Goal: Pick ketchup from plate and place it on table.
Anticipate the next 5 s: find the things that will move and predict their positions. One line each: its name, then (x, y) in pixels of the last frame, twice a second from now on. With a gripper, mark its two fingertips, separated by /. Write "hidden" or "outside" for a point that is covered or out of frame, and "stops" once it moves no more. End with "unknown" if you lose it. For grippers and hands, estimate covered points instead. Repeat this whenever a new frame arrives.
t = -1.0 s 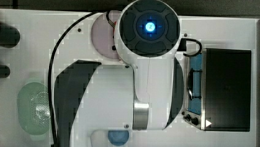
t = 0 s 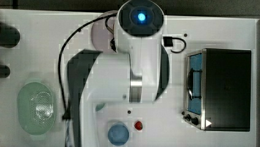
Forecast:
gripper: (141, 68)/(121, 52) (138, 64)/(119, 56) (135, 57)/(118, 52) (132, 48)/(116, 45) (130, 42)/(115, 39) (129, 41)/(114, 39) (129, 38)/(117, 36) (131, 45)/(118, 43) (148, 40)/(131, 35) (165, 70)/(149, 64) (152, 89)/(139, 84)

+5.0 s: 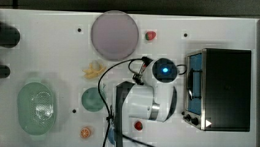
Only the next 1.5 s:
gripper: (153, 88)/(140, 82) (145, 92)/(133, 88) (148, 87)/(132, 81) (157, 73)/(138, 60)

